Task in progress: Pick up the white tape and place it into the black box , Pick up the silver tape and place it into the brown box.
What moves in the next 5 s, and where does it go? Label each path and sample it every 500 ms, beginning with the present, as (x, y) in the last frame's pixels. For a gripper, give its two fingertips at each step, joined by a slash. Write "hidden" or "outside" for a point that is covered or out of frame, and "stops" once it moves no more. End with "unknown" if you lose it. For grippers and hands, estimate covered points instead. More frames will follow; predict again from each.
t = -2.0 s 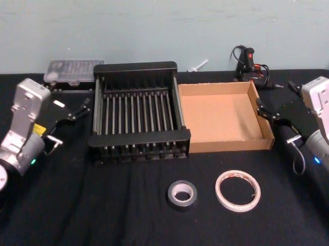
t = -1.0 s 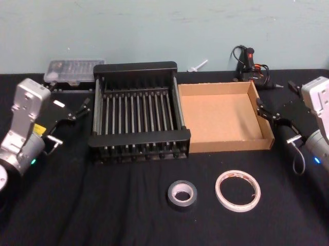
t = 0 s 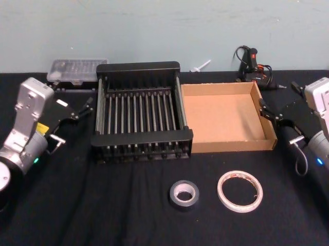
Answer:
robot's right gripper: (253, 99)/(282, 84) (253, 98)/(282, 83) (251, 100)/(281, 85) (245, 107)/(275, 93) (242, 129)/(272, 115) (239, 157)/(267, 143) (236, 174)/(263, 160) (236, 184)/(262, 169) (234, 186)/(259, 170) (233, 186)/(258, 170) (232, 185)/(256, 169)

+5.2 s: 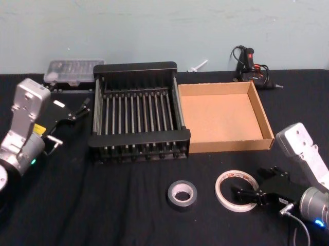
white tape roll: (238, 191) (238, 191) (238, 193) (239, 194) (239, 195) (241, 187) (245, 165) (253, 124) (234, 90) (192, 73) (168, 81)
robot's right gripper: (231, 186)/(256, 170) (231, 188)/(255, 171) (231, 188)/(255, 171) (236, 184)/(250, 174) (243, 181)/(246, 179) (243, 179)/(246, 177) (251, 152)/(254, 150) (258, 108)/(261, 106) (240, 75)/(243, 73) (192, 57)/(194, 54) (156, 66)/(158, 64)

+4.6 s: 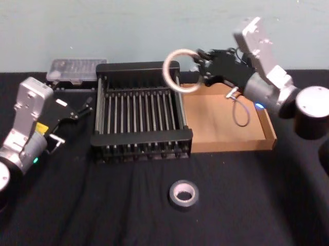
white tape roll: (183, 71) (165, 84) (150, 97) (151, 109) (151, 111) stops
robot's right gripper: (182, 57)/(185, 54) (152, 70)/(154, 67) (149, 79)/(151, 76) (146, 81)/(153, 72) (141, 86)/(157, 66) (140, 89)/(159, 64) (149, 85)/(169, 61) (177, 86)/(200, 62) (200, 112)/(224, 89) (196, 149)/(217, 126) (184, 180)/(201, 155)

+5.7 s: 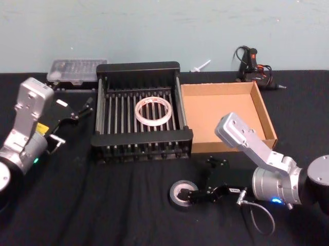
silver tape roll: (184, 195) (184, 195) (184, 195) (184, 194) (187, 191) (188, 185) (193, 168) (206, 136) (218, 99) (217, 91) (215, 98)
robot's right gripper: (174, 192)/(190, 166) (174, 192)/(189, 167) (173, 192)/(189, 167) (175, 188)/(186, 170) (179, 182)/(184, 176) (181, 180)/(183, 176) (186, 162)/(189, 158) (204, 124)/(207, 120) (218, 88)/(222, 86) (216, 83)/(220, 82) (213, 93)/(218, 91)

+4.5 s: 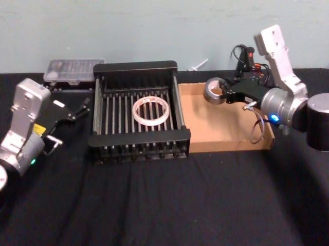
silver tape roll: (217, 91) (215, 98) (215, 105) (215, 111) (216, 111) stops
robot's right gripper: (216, 83)/(220, 82) (213, 93)/(218, 91) (211, 93)/(219, 90) (205, 95)/(224, 88) (203, 96)/(227, 87) (203, 91)/(228, 81) (220, 80)/(248, 70) (226, 92)/(255, 80) (224, 99)/(252, 86) stops

